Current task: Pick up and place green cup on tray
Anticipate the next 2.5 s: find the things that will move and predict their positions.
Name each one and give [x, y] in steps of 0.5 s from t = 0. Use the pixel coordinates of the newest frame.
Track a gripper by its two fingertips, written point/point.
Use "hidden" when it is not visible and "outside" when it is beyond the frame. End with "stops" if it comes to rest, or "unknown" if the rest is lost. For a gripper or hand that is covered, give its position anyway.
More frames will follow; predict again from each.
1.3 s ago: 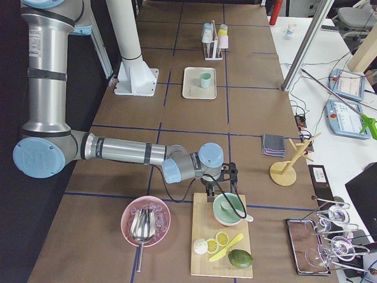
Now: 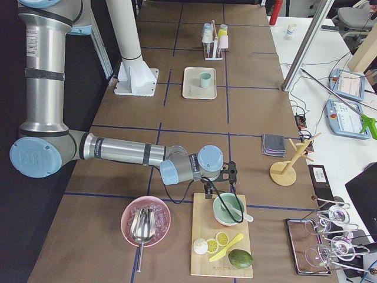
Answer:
robot's right gripper: [208, 174]/[208, 193] [207, 180]/[207, 200] [209, 179]/[207, 200] [203, 174]/[202, 195] [203, 181]/[202, 203] [203, 184]/[203, 205]

